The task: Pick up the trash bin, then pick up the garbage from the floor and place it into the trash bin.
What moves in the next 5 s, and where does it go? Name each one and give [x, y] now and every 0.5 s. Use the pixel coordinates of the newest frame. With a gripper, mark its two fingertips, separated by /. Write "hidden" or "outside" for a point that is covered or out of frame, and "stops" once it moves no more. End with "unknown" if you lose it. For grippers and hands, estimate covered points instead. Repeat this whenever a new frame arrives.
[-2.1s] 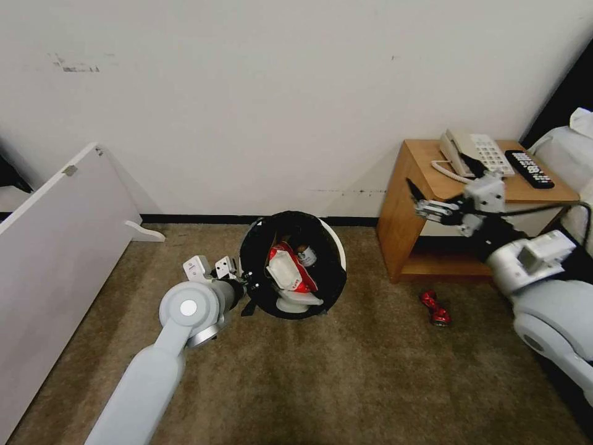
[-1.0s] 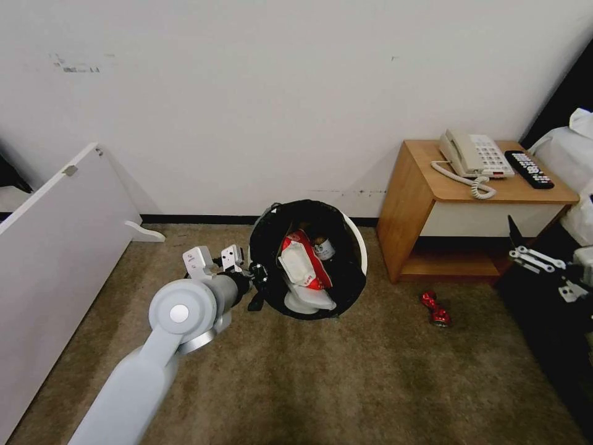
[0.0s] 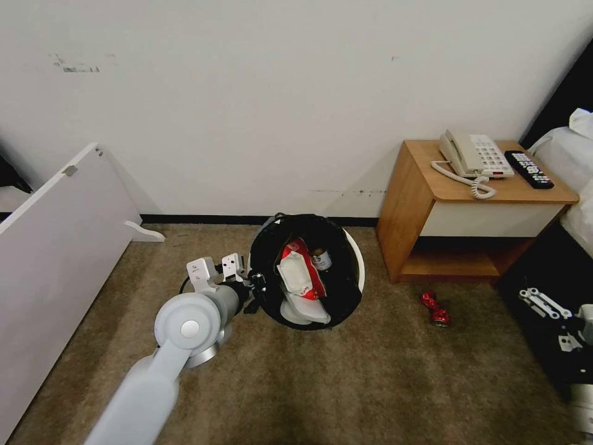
trash bin with black liner: [307, 272] [304, 270] [301, 269] [297, 268] [296, 268] [294, 268] [292, 268] [291, 270] [289, 271] [284, 276] [279, 281]
crushed red soda can: [435, 309] [422, 303] [410, 298] [397, 292] [397, 292] [399, 298] [404, 319] [407, 338] stops
robot's left gripper: [265, 275]/[265, 275] [262, 275]/[262, 275] [262, 275]/[262, 275] [258, 273]/[259, 273] [256, 273]/[257, 273] [255, 273]/[255, 273] [253, 274]/[253, 274] [252, 276]/[252, 276] [250, 276]/[250, 276] [246, 281]/[246, 281] [240, 294]/[241, 294]
robot's right gripper: outside/[533, 262] outside/[515, 265] [585, 258]/[501, 264] [572, 257]/[491, 266] [564, 258]/[486, 268] [565, 258]/[486, 267] [561, 259]/[484, 267] [562, 261]/[484, 269] [553, 279]/[481, 283] [524, 280]/[467, 284] [470, 306]/[428, 301]

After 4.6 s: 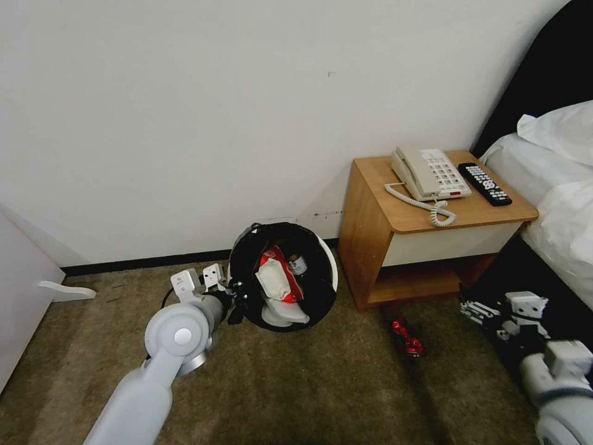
trash bin with black liner: [283, 277] [279, 282] [274, 286] [271, 289] [267, 287] [267, 282] [267, 277] stops
robot's left gripper: [245, 284]/[245, 284] [239, 294]/[240, 294] [236, 294]/[237, 294] [233, 297]/[233, 297] [229, 295]/[229, 295] [228, 290]/[228, 290] [231, 286]/[231, 286] [229, 286]/[229, 285] [230, 286]/[230, 286] [231, 286]/[231, 286] [234, 286]/[234, 286]
robot's right gripper: [516, 281]/[463, 284] [462, 311]/[421, 306] [439, 317]/[402, 313] [433, 324]/[397, 320] [433, 336]/[398, 333] [426, 335]/[393, 333] [428, 343]/[396, 340] [417, 343]/[386, 340] [410, 343]/[383, 340] [405, 342]/[388, 341] [409, 340]/[397, 339]

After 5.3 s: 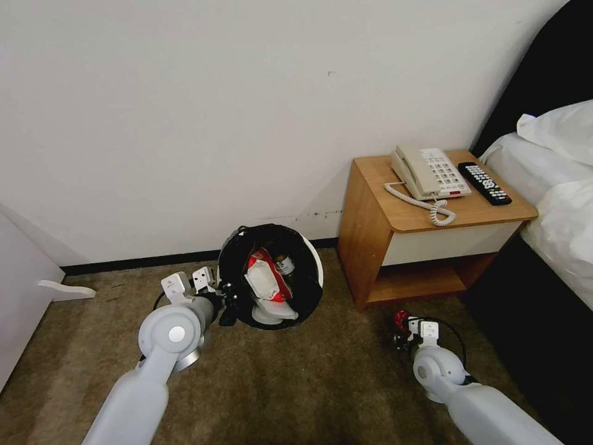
trash bin with black liner: [271, 276] [268, 276] [265, 274] [263, 272] [263, 271] [272, 270] [288, 267] [297, 263] [300, 257] [303, 253] [303, 252]
crushed red soda can: [408, 327] [413, 307] [407, 284] [401, 261] [394, 235] [386, 197] [373, 178] [350, 180] [322, 190] [310, 203] [300, 232]
robot's left gripper: [234, 285]/[235, 285] [232, 284]/[232, 284] [228, 283]/[228, 283] [222, 280]/[222, 280] [224, 277]/[224, 277] [235, 273]/[235, 273] [250, 271]/[250, 271] [258, 266]/[258, 265] [261, 263]/[261, 263] [264, 259]/[264, 259] [265, 257]/[265, 257]
robot's right gripper: [411, 334]/[398, 333] [416, 314]/[403, 314] [416, 288]/[402, 290] [404, 267]/[389, 270] [397, 242]/[382, 245] [386, 198]/[371, 203] [371, 178]/[356, 183] [347, 175]/[333, 181] [319, 193]/[306, 200] [306, 209]/[294, 217] [307, 216]/[292, 225]

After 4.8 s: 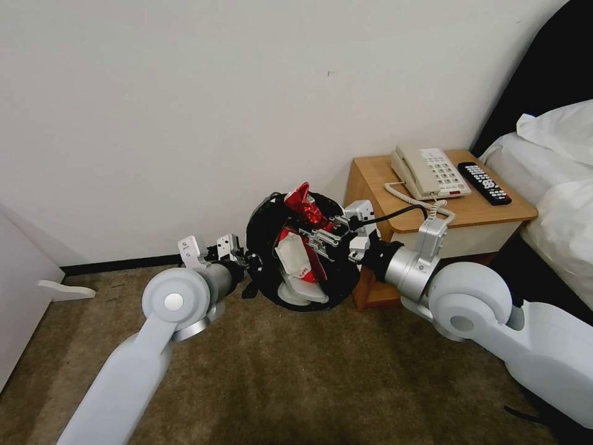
trash bin with black liner: [303, 252] [302, 251] [301, 251] [290, 256] [278, 261] [261, 262] [247, 266] [244, 265] [246, 268] [247, 279] [248, 287]
crushed red soda can: [309, 210] [286, 265] [289, 273] [279, 277] [268, 281] [250, 282] [237, 286] [234, 285] [235, 289] [236, 300] [237, 309]
robot's left gripper: [264, 258]/[265, 258] [263, 258]/[263, 258] [262, 259]/[263, 259] [252, 267]/[252, 267] [244, 271]/[244, 271] [221, 271]/[222, 271] [206, 273]/[207, 273] [205, 269]/[205, 269] [208, 272]/[209, 272] [206, 284]/[206, 284] [205, 288]/[205, 288]
robot's right gripper: [307, 213]/[295, 220] [311, 216]/[285, 232] [316, 216]/[283, 236] [325, 209]/[297, 226] [323, 209]/[314, 214] [338, 203]/[338, 203] [373, 187]/[361, 193] [437, 173]/[396, 191] [479, 176]/[424, 202] [517, 201]/[453, 230] [527, 215]/[460, 244]

